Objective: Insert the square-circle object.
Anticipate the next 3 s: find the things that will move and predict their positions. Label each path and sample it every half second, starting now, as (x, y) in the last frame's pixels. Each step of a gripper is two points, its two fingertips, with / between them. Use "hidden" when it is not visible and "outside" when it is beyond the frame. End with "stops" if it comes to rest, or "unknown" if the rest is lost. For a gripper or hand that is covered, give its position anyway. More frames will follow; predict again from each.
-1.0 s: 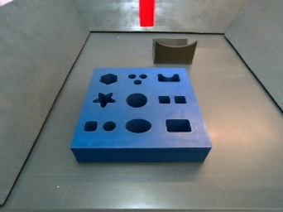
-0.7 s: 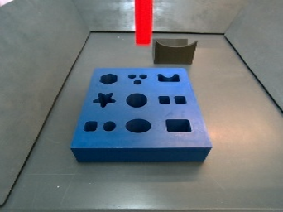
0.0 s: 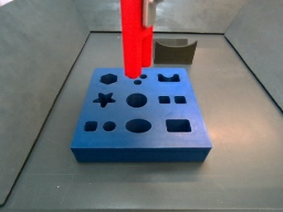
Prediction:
red square-circle peg: (138, 32) (129, 43) (109, 68) (110, 89) (105, 100) (95, 106) (91, 118)
blue board with shaped holes: (141, 111) (141, 111) (141, 111) (141, 111) (141, 111) (140, 112) (136, 114)
gripper: (151, 24)/(127, 19) (136, 39)/(119, 30) (112, 69)/(105, 56) (108, 99)/(109, 83) (102, 103)/(105, 87) (79, 114)/(84, 97) (86, 124)/(91, 108)

